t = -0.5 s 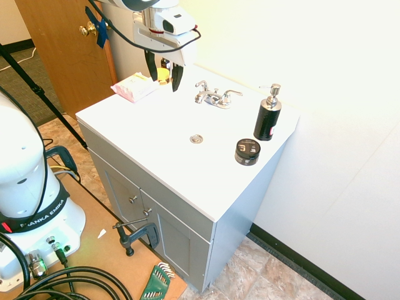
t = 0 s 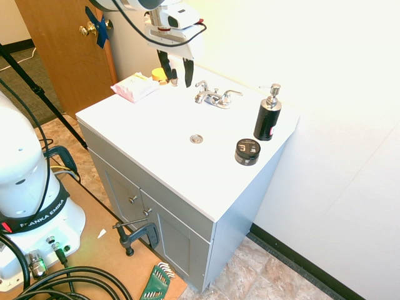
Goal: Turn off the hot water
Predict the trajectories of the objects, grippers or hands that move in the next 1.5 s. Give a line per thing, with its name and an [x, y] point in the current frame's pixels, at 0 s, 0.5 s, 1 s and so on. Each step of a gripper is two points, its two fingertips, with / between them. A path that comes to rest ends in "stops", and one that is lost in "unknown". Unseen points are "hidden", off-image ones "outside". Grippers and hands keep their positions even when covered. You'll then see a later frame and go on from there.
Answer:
robot gripper with black fingers: [170, 79]/[188, 87] [198, 85]/[212, 89] [197, 83]/[211, 87] [194, 81]/[208, 85]

